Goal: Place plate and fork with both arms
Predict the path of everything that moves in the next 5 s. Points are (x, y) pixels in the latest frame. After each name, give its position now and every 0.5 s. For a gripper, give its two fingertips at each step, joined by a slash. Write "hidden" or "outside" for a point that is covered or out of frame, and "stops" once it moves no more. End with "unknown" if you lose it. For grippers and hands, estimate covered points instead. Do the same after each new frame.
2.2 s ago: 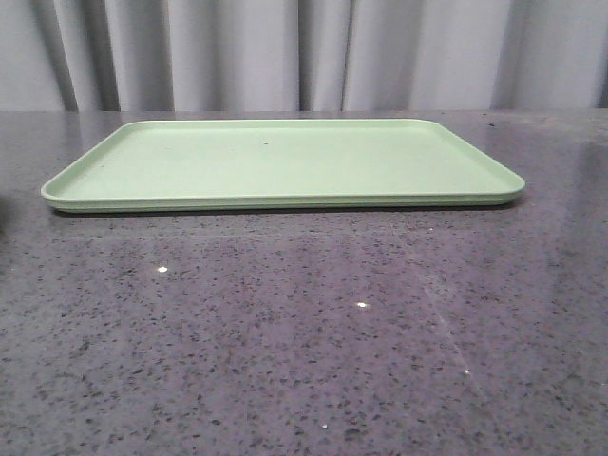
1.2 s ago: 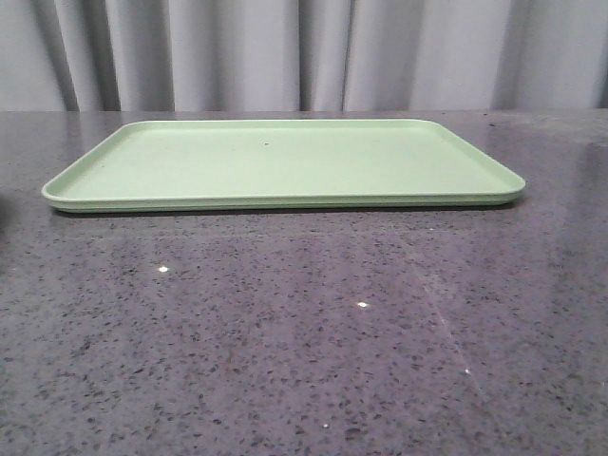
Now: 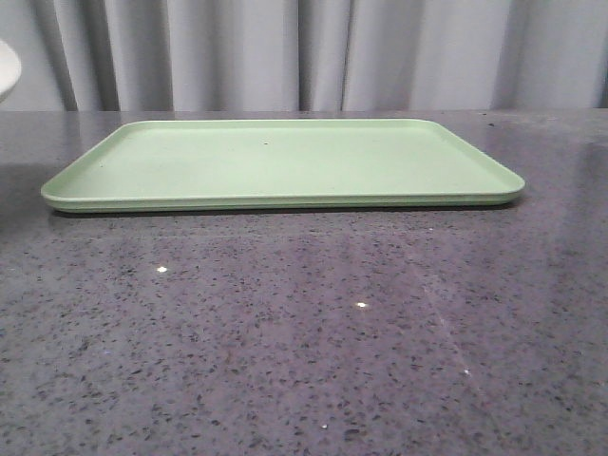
pale pink plate: (5, 69) (92, 36) (153, 73) (214, 110) (275, 147) stops
yellow fork: hidden (116, 25) (179, 64) (242, 104) (305, 143) stops
light blue spoon: hidden (74, 24) (141, 64) (208, 104) (275, 143) stops
robot's left gripper: outside outside (156, 78)/(159, 76) (182, 128)/(184, 127) (175, 133)/(193, 122) (146, 102)/(168, 91) outside outside stops
robot's right gripper: outside outside outside outside outside outside outside outside outside (305, 90)/(355, 93) (301, 130)/(349, 132)

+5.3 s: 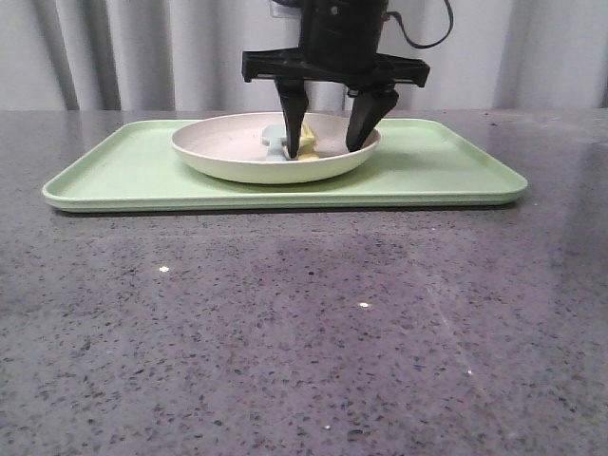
yellow fork: (305, 143) (321, 138) (365, 110) (408, 82) (416, 105) (408, 141) (402, 155) stops
robot's right gripper: (300, 146)/(348, 147) (319, 151)/(327, 151) (333, 109)/(341, 110) (410, 85)/(418, 85) (411, 127)/(419, 127) (401, 127)/(429, 126) (403, 91)/(435, 91) outside outside outside outside

